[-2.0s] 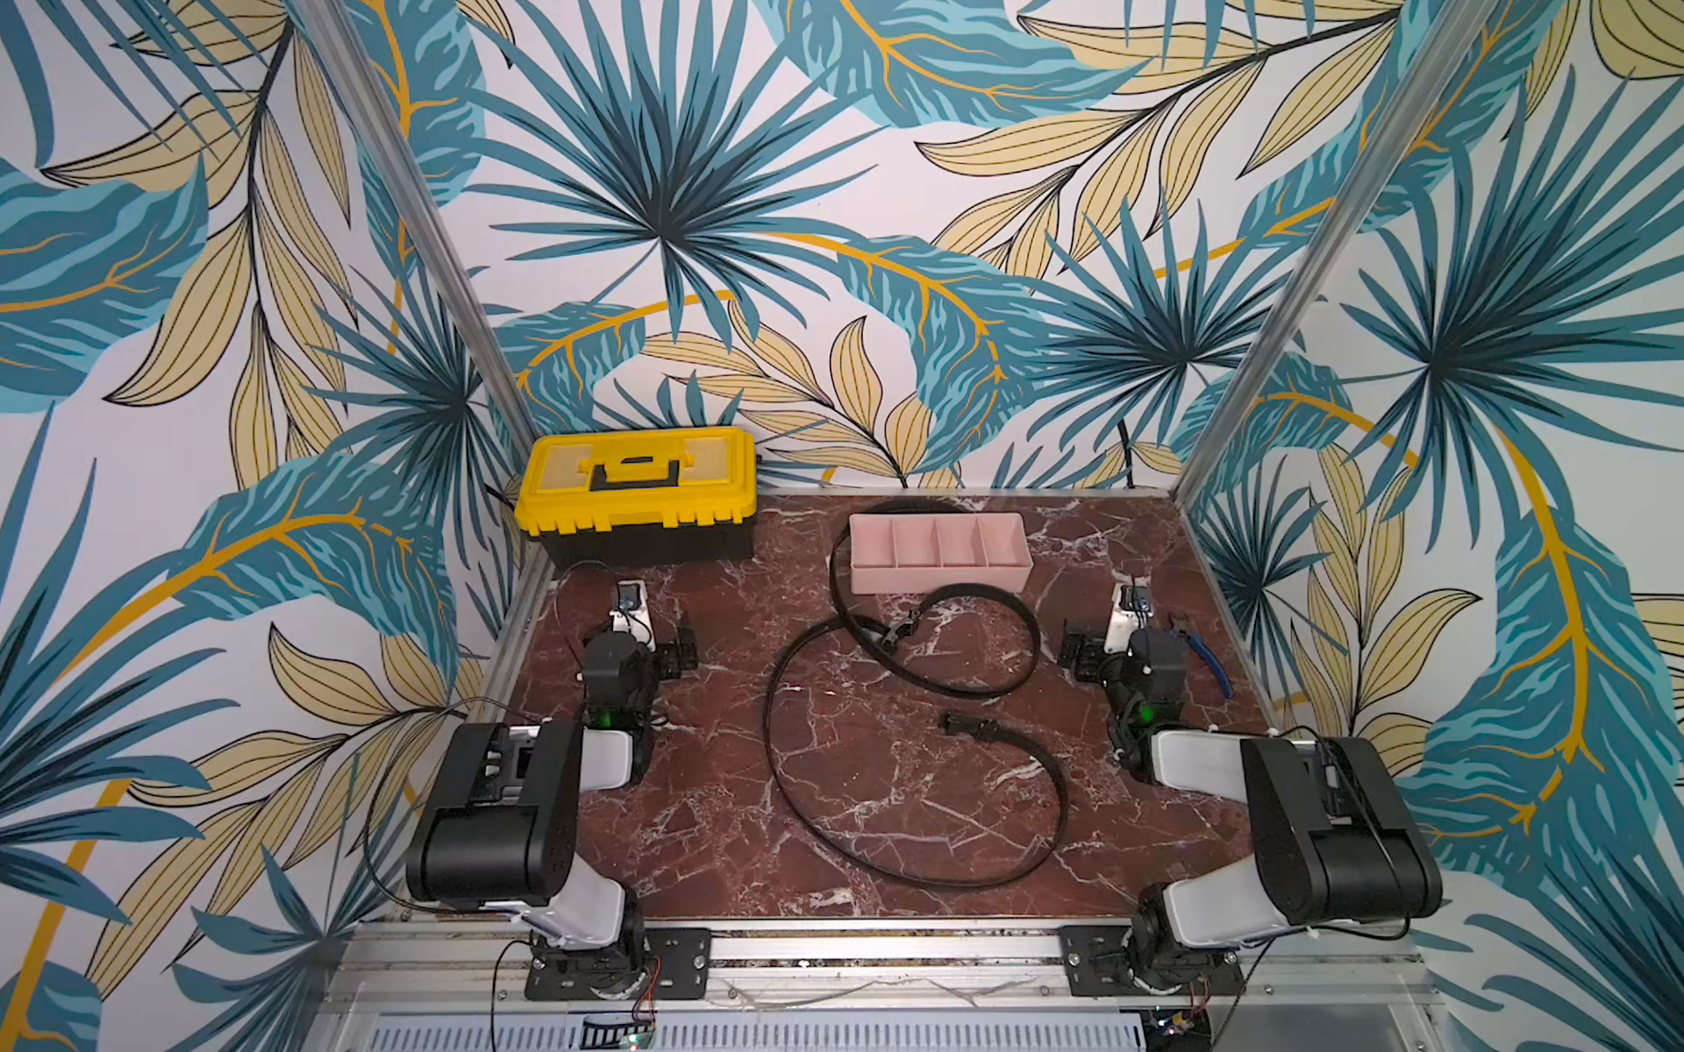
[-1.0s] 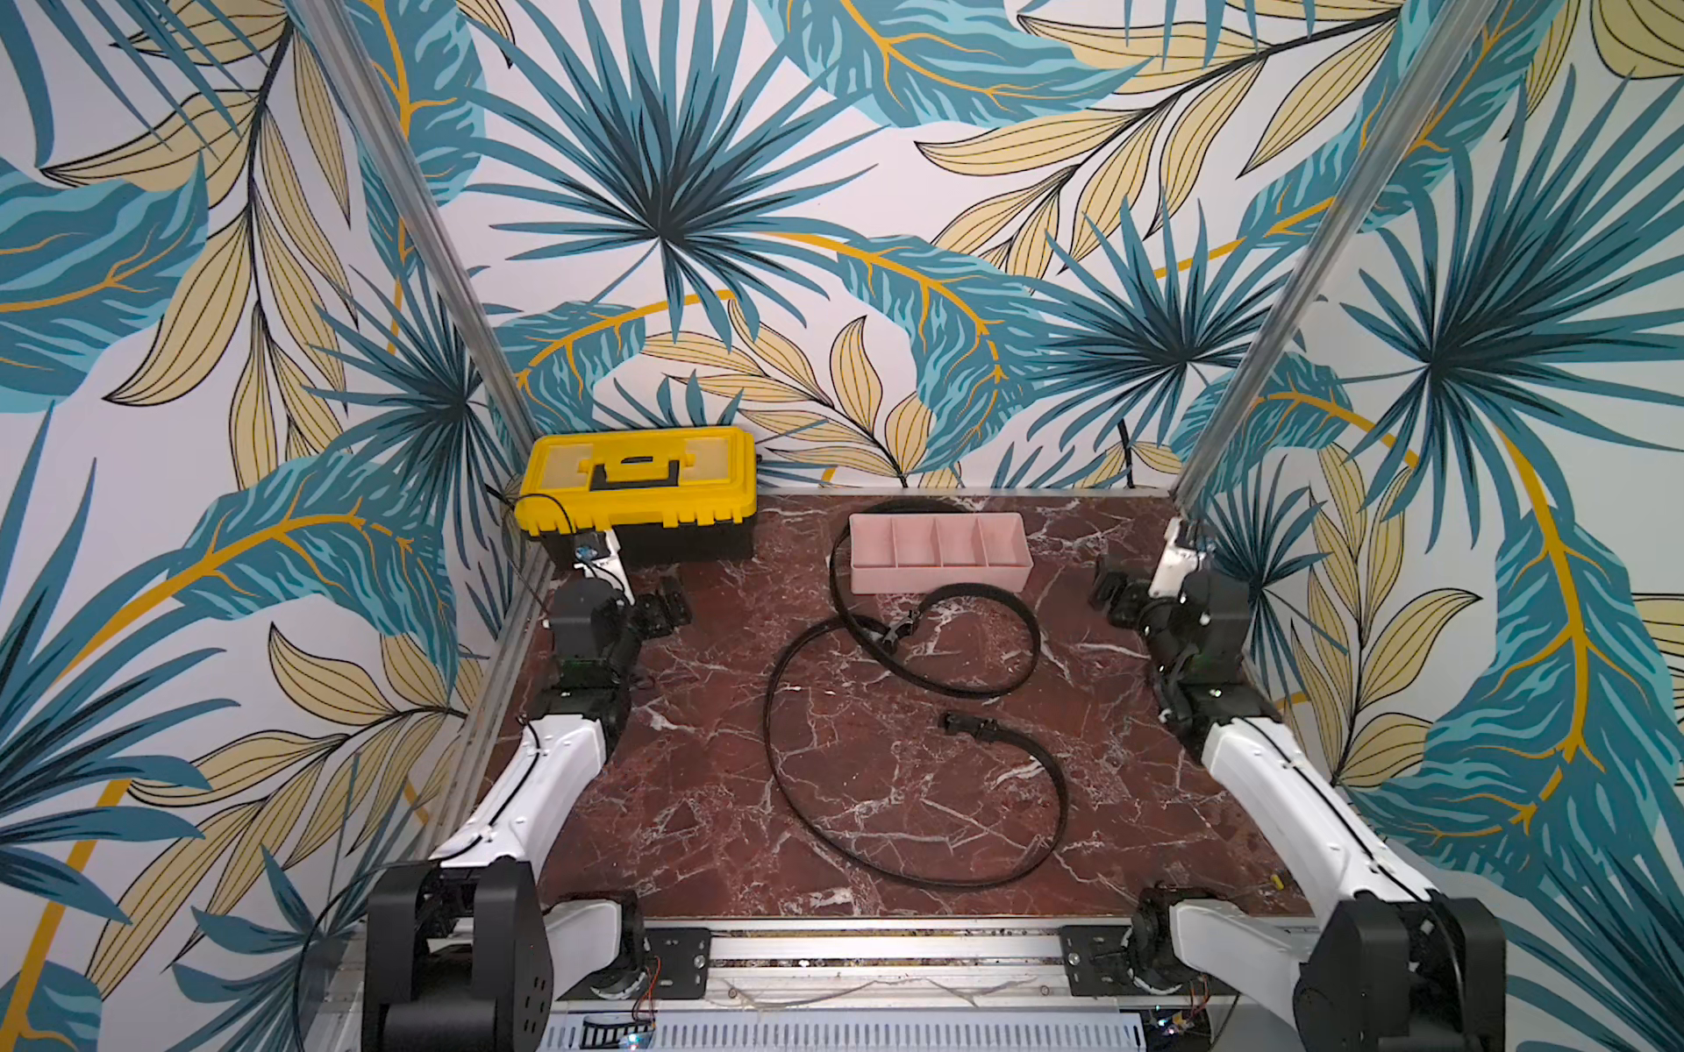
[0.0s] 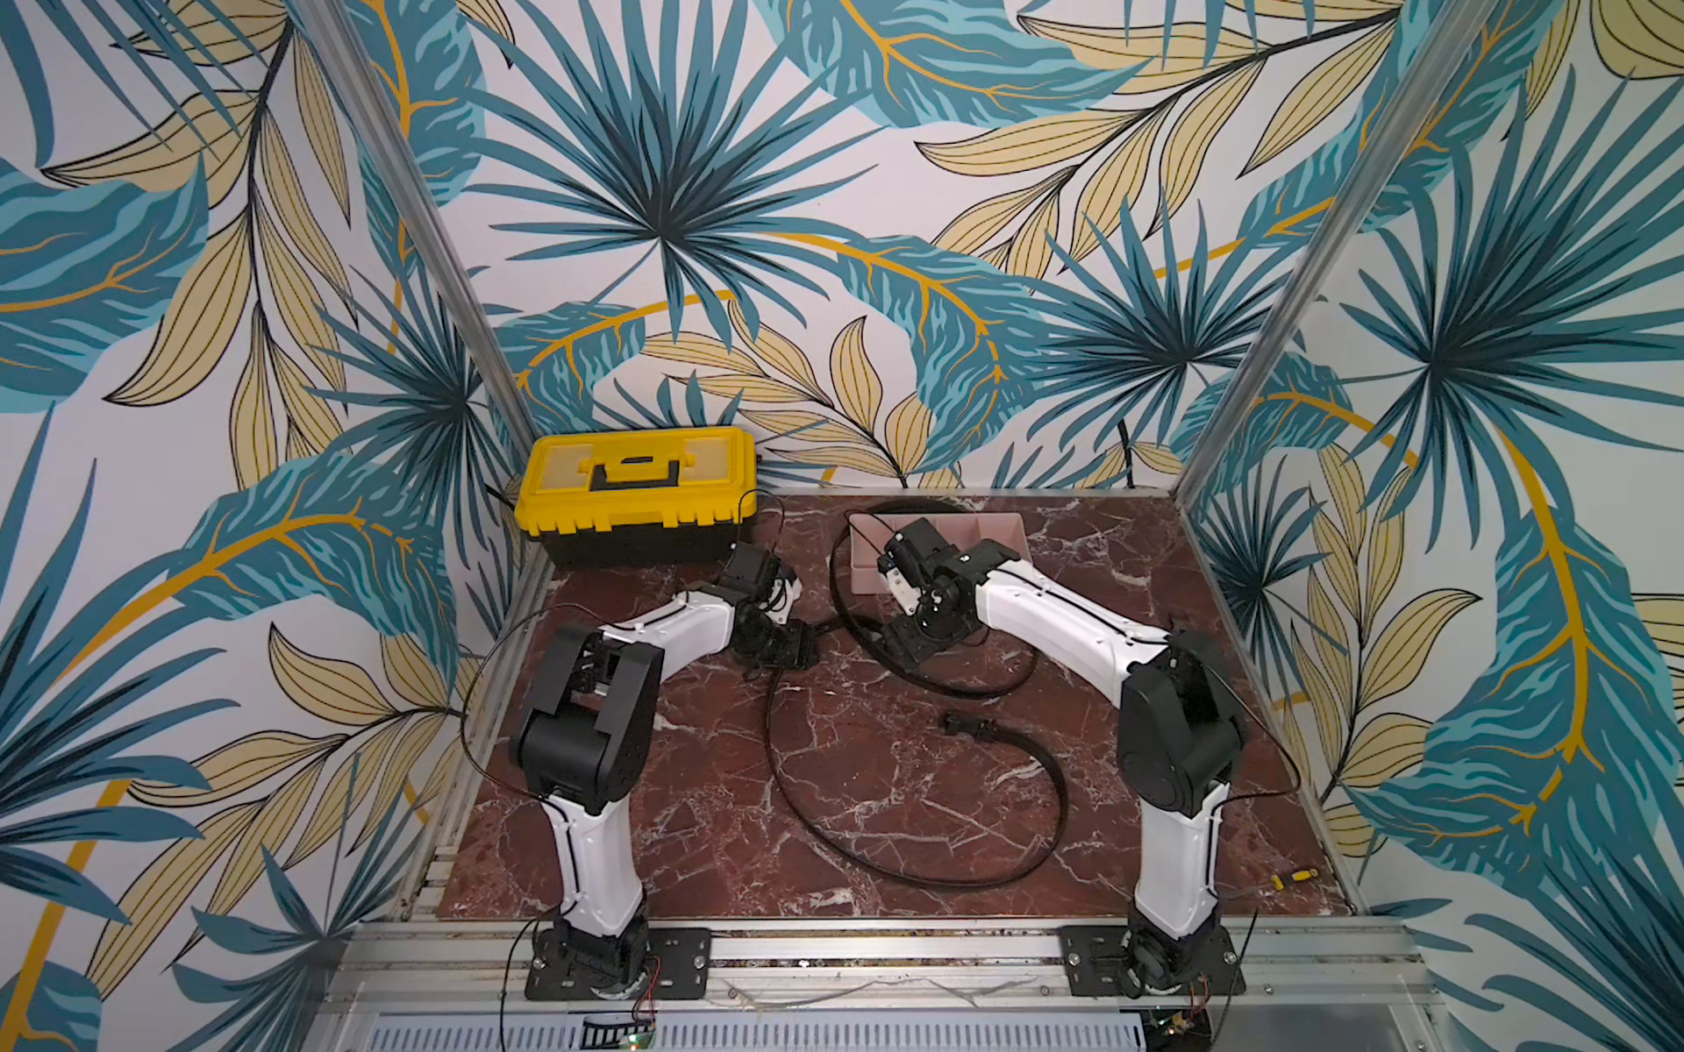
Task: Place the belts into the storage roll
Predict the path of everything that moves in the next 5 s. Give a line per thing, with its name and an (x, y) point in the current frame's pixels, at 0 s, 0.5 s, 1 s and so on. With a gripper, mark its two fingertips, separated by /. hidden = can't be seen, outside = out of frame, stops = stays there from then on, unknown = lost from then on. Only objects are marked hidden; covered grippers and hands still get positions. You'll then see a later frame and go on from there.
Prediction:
robot's left gripper: (786, 662)/(819, 661) (797, 688)/(806, 688) (769, 742)/(771, 742) (755, 735)/(757, 735) (779, 706)/(781, 706) (779, 704)/(781, 705) (781, 700)/(782, 701) (770, 688)/(797, 696) (781, 658)/(825, 661) (839, 690)/(860, 708) (862, 681)/(875, 698)
robot's right gripper: (900, 657)/(940, 630) (902, 668)/(926, 652) (928, 652)/(949, 639) (926, 644)/(965, 623) (886, 668)/(907, 647) (891, 672)/(897, 666) (891, 687)/(901, 680) (892, 672)/(893, 671) (872, 654)/(873, 654) (885, 685)/(886, 685) (887, 683)/(887, 683)

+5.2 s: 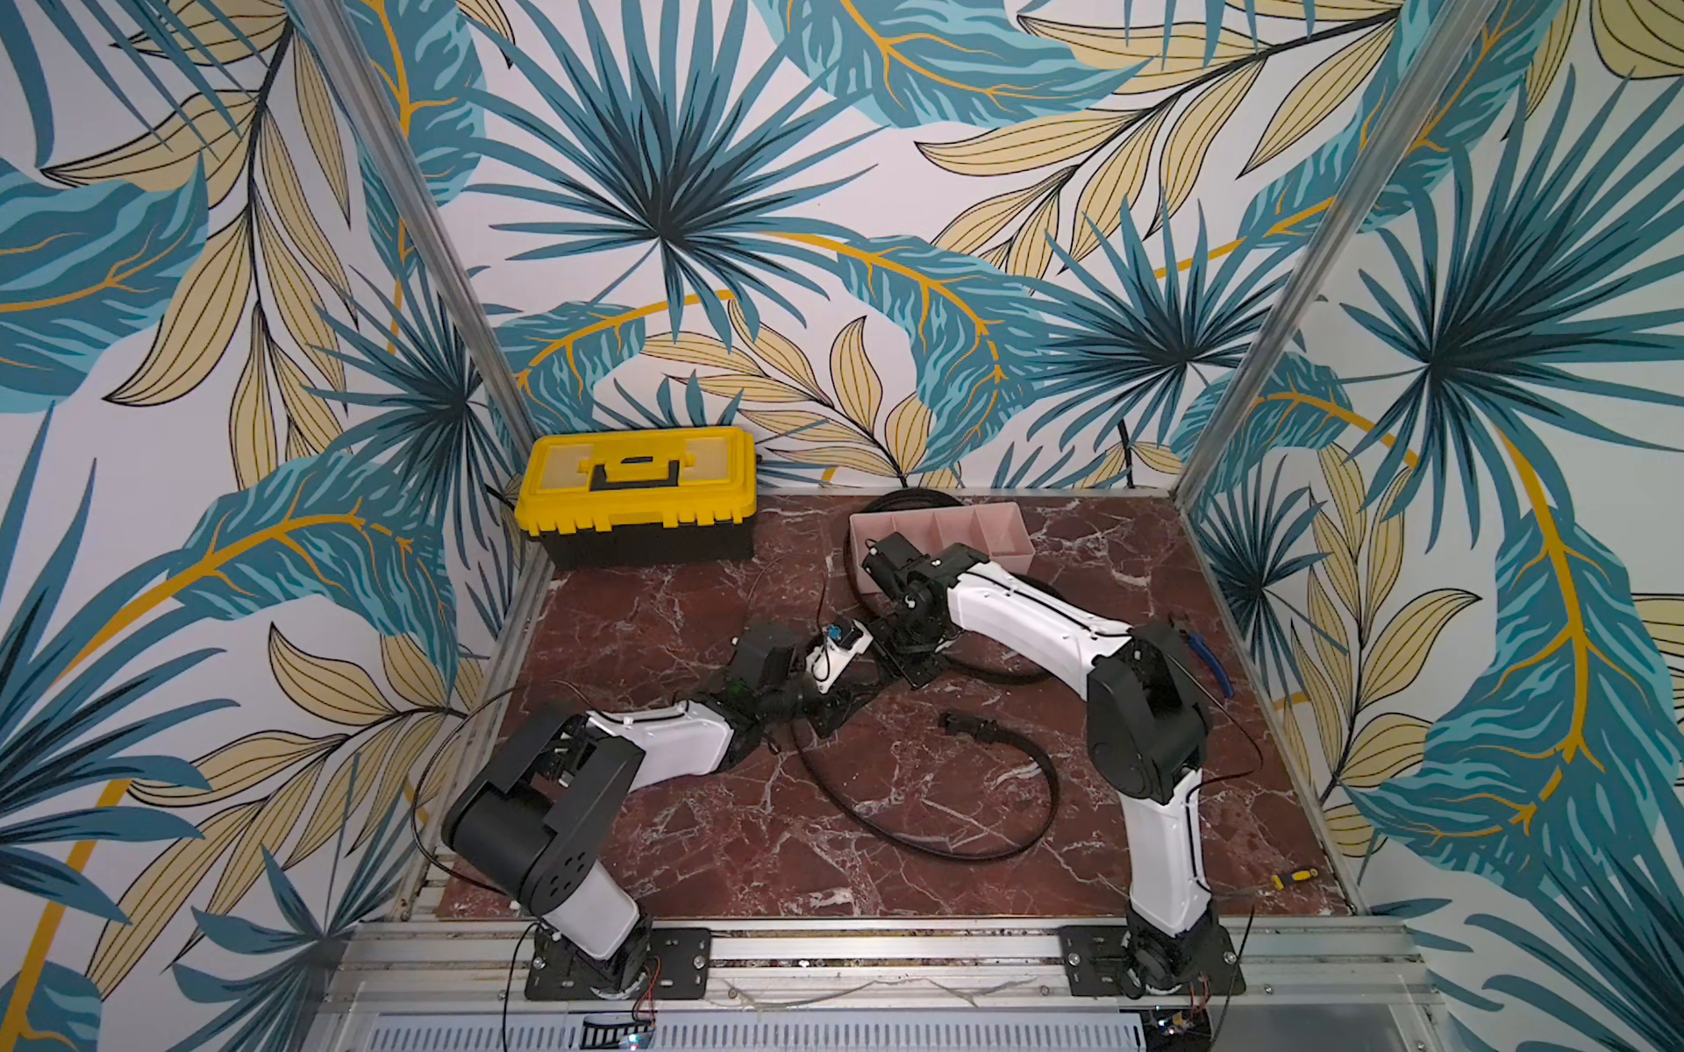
robot's left gripper: (865, 680)/(877, 696) (875, 691)/(875, 692) (876, 695)/(877, 697) (869, 709)/(869, 710) (867, 716)/(867, 717) (863, 721)/(863, 722) (861, 717)/(861, 718) (861, 716)/(861, 717) (849, 688)/(866, 727) (801, 666)/(843, 679) (821, 678)/(858, 679)
robot's right gripper: (885, 682)/(886, 683) (885, 679)/(886, 680) (905, 619)/(946, 665) (953, 708)/(970, 670) (907, 716)/(906, 682) (888, 716)/(887, 694) (890, 720)/(894, 692) (894, 717)/(894, 716) (891, 723)/(891, 722) (896, 711)/(896, 711) (899, 693)/(900, 693)

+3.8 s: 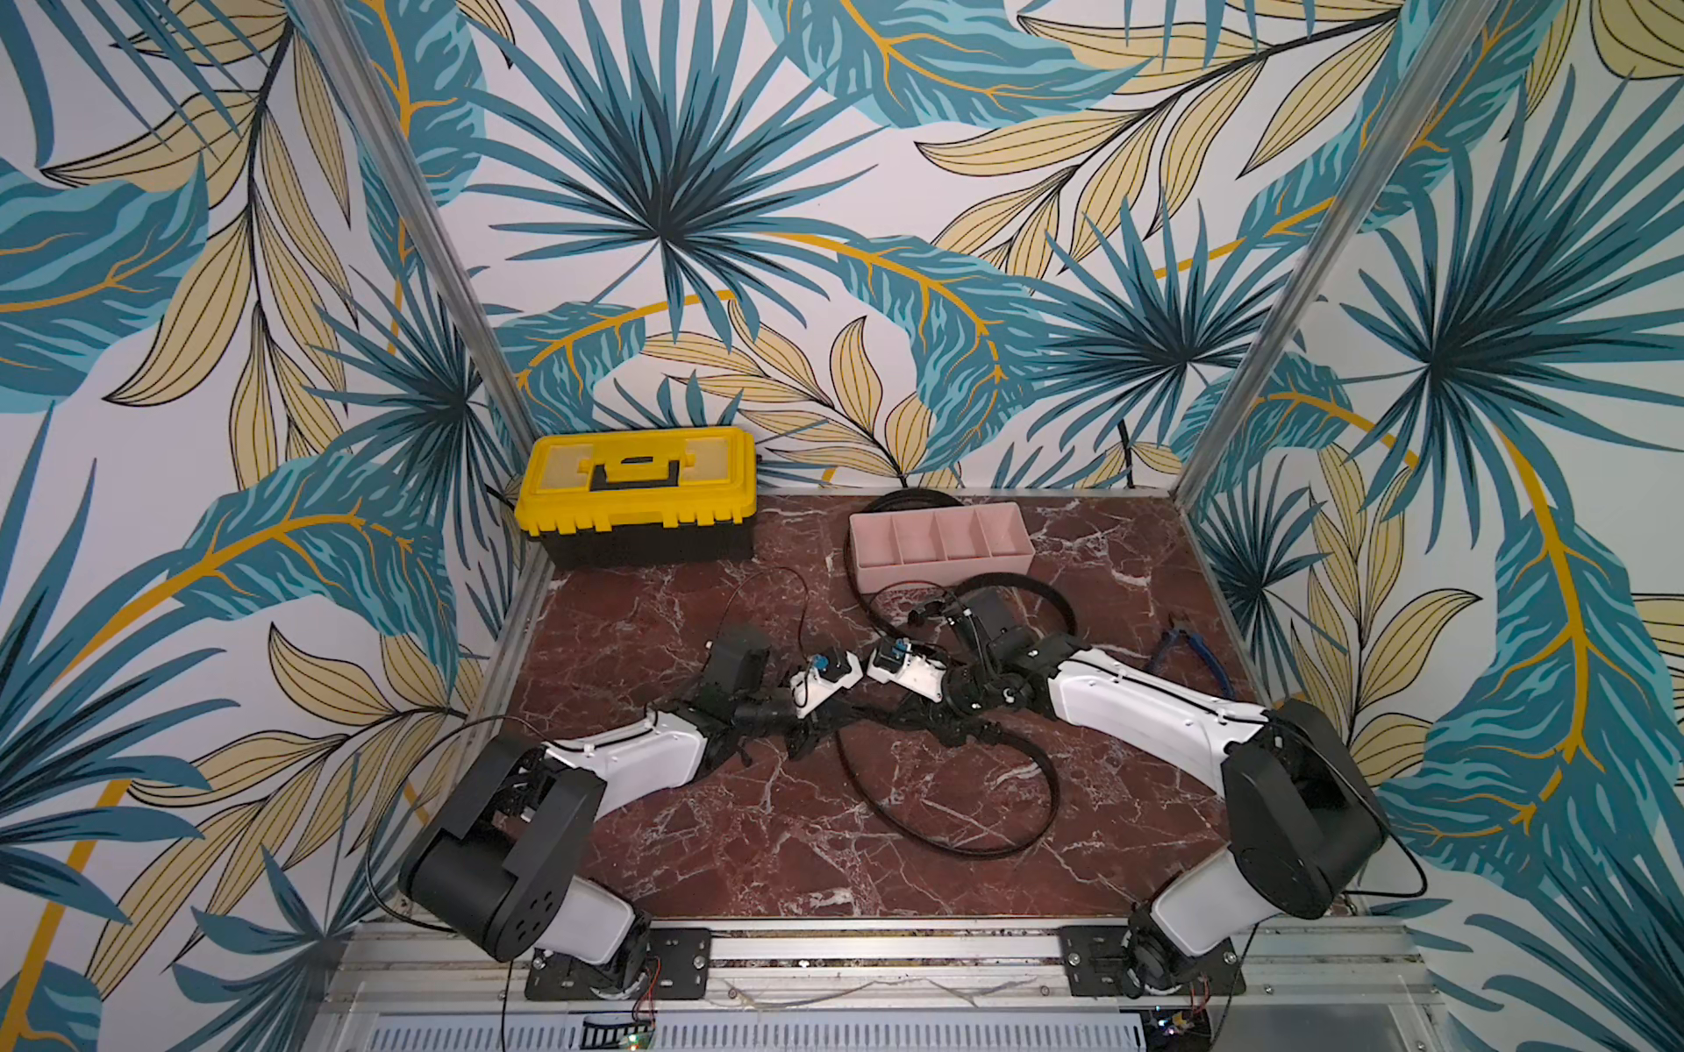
black belt with buckle: (942, 757) (943, 753) (944, 749) (945, 744) (945, 744) (929, 744) (917, 746) (911, 734) (908, 726) (896, 722) (892, 716)
robot's left gripper: (859, 712)/(861, 718) (809, 651)/(855, 685) (821, 669)/(858, 672) (820, 687)/(858, 688) (846, 658)/(878, 660) (844, 681)/(845, 681) (812, 721)/(813, 721) (791, 707)/(822, 710) (824, 639)/(849, 649) (831, 644)/(853, 654) (826, 617)/(854, 634)
robot's right gripper: (893, 719)/(893, 719) (895, 719)/(895, 718) (899, 707)/(899, 706) (894, 663)/(895, 663) (894, 666)/(895, 666) (895, 659)/(895, 660) (863, 642)/(864, 643) (850, 636)/(850, 637) stops

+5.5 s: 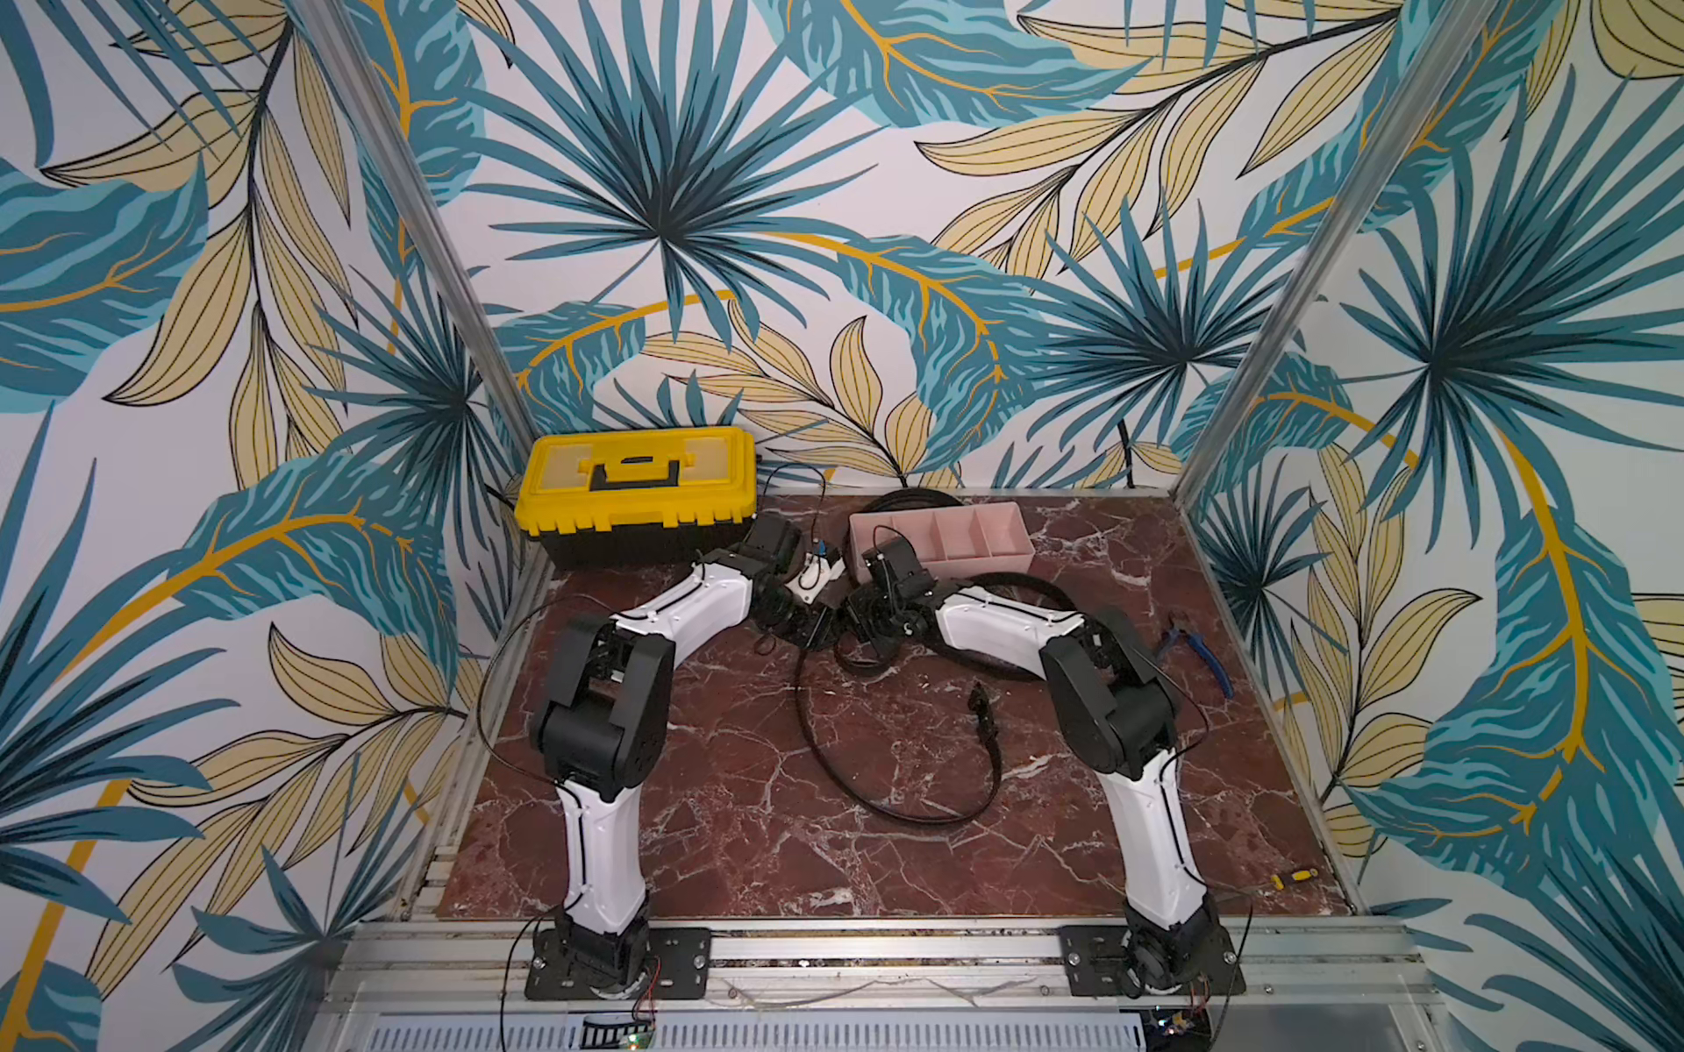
robot's left gripper: (816, 633)/(838, 641) (795, 642)/(820, 648) (806, 650)/(833, 654) (816, 670)/(843, 666) (826, 687)/(853, 678) (858, 686)/(859, 685) (848, 694)/(849, 695) (854, 697)/(854, 700) (869, 650)/(859, 685) (806, 577)/(863, 620) (749, 697)/(790, 666)
robot's right gripper: (848, 626)/(849, 626) (848, 625)/(849, 626) (839, 629)/(850, 641) (858, 622)/(877, 640) (927, 600)/(948, 620) (958, 599)/(981, 618) (979, 600)/(1006, 609) (984, 652)/(1007, 642) (981, 646)/(1001, 630) (954, 650)/(963, 628) (873, 702)/(872, 686)

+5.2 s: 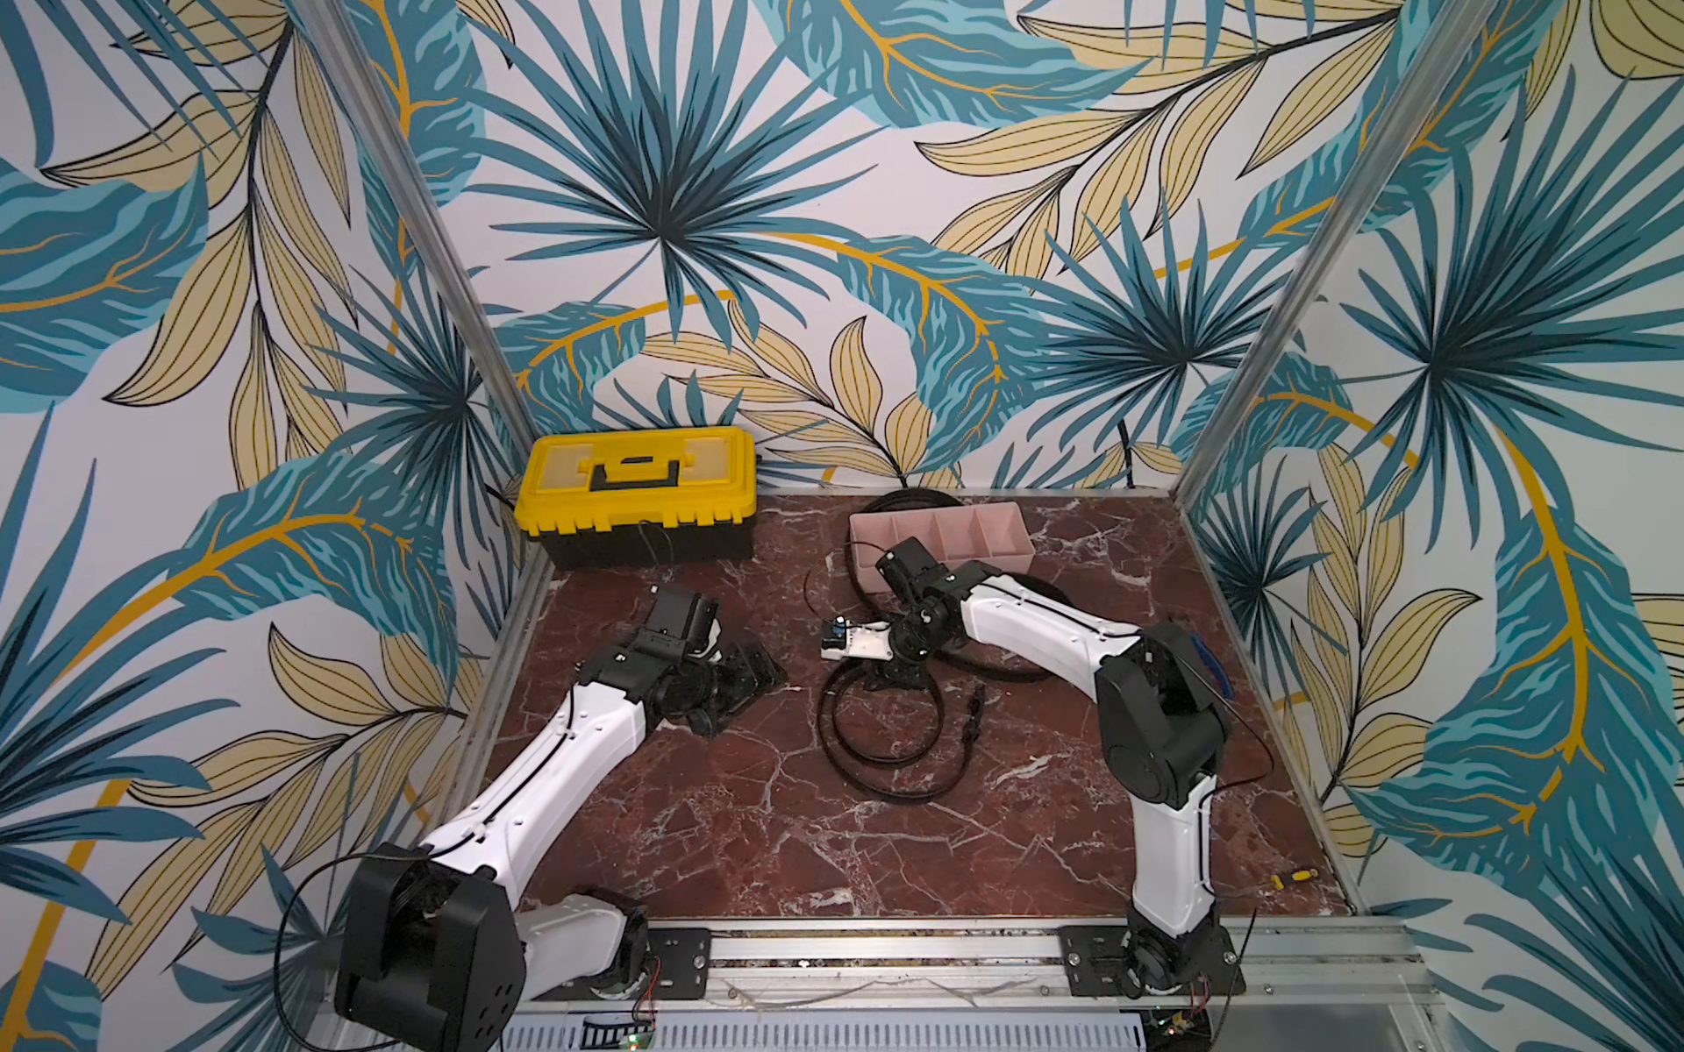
black belt with buckle: (895, 726) (895, 726) (895, 726) (893, 699) (889, 681) (875, 685) (861, 689) (845, 702) (863, 701) stops
robot's left gripper: (745, 714)/(785, 680) (741, 736)/(780, 699) (742, 741)/(781, 705) (755, 717)/(799, 688) (789, 694)/(831, 677) (812, 675)/(842, 665) (833, 659)/(834, 659) (738, 726)/(739, 725) (756, 733)/(793, 710) (813, 688)/(843, 675) (828, 703)/(850, 687)
robot's right gripper: (868, 689)/(866, 670) (867, 680)/(866, 660) (873, 673)/(873, 672) (915, 635)/(917, 634) (907, 649)/(908, 650) (930, 690)/(931, 690) (931, 689)/(932, 689) (927, 695)/(928, 695) (925, 697)/(926, 698) (918, 698)/(919, 699) (883, 694)/(883, 695)

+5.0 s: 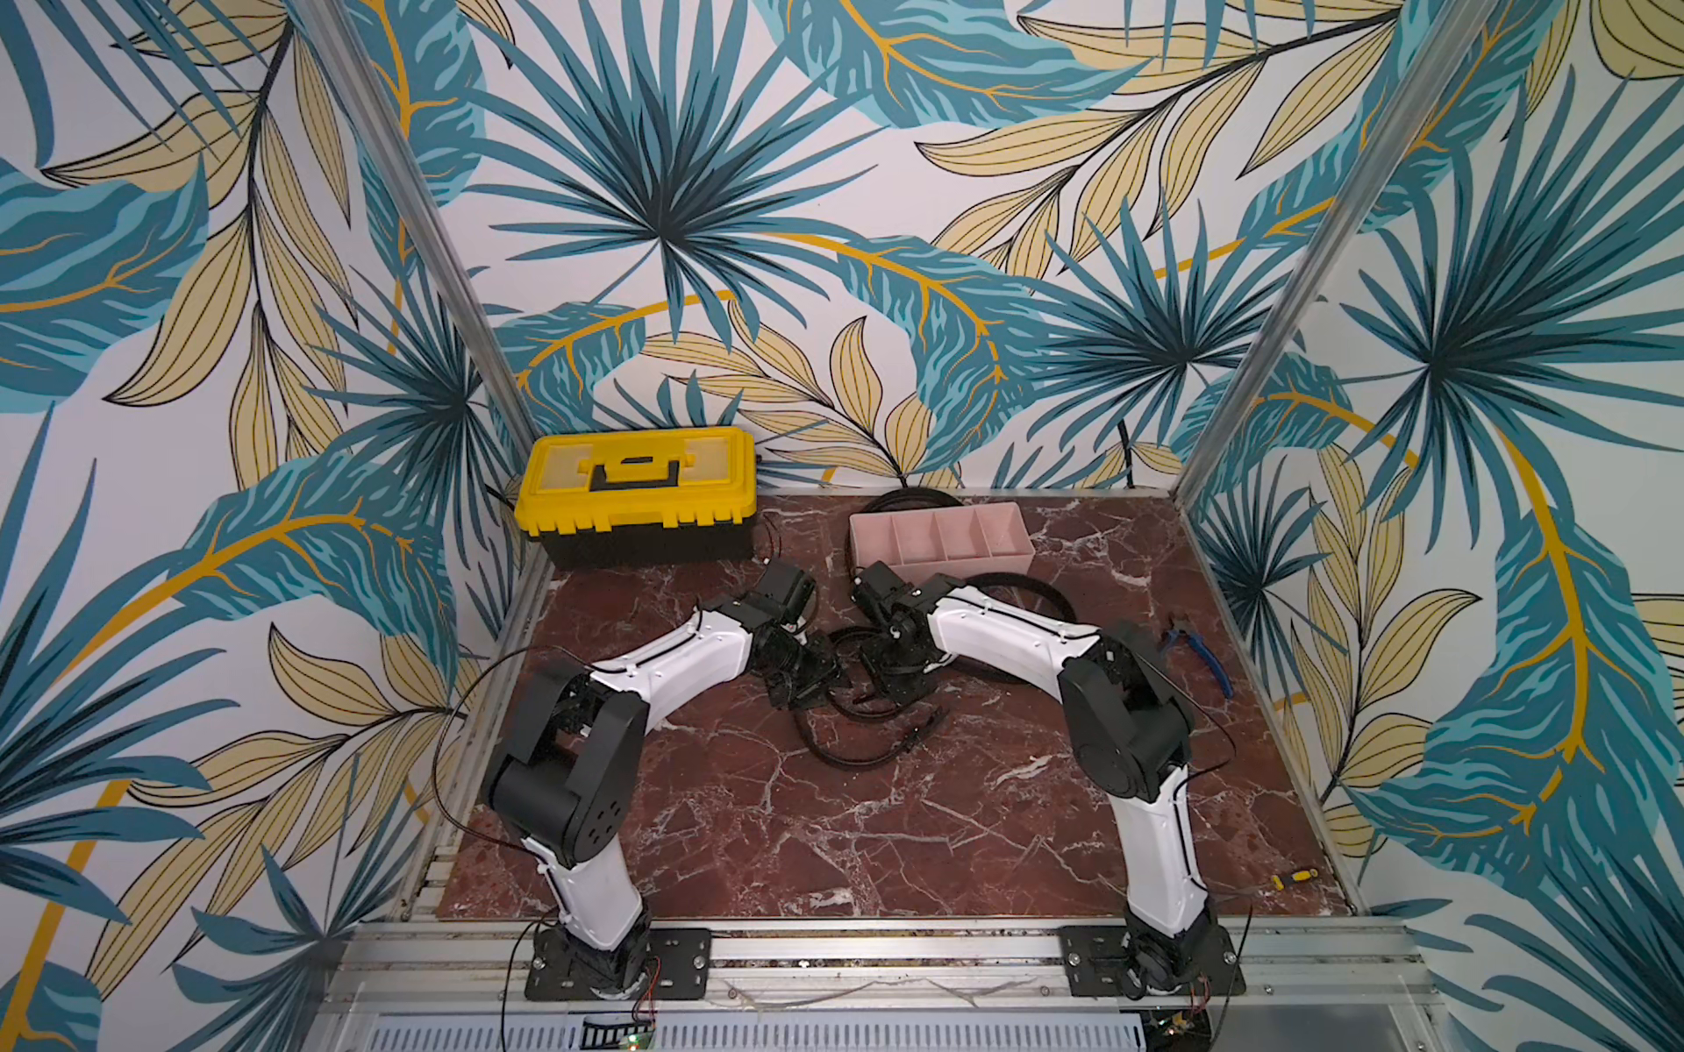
robot's right gripper: (883, 694)/(883, 695) (872, 691)/(873, 692) (871, 694)/(871, 695) (874, 703)/(875, 704) (874, 703)/(874, 704) (873, 703)/(874, 704) (865, 661)/(895, 693) (911, 617)/(951, 637) (916, 685)/(941, 714) (914, 716)/(929, 742) (937, 719)/(942, 726)

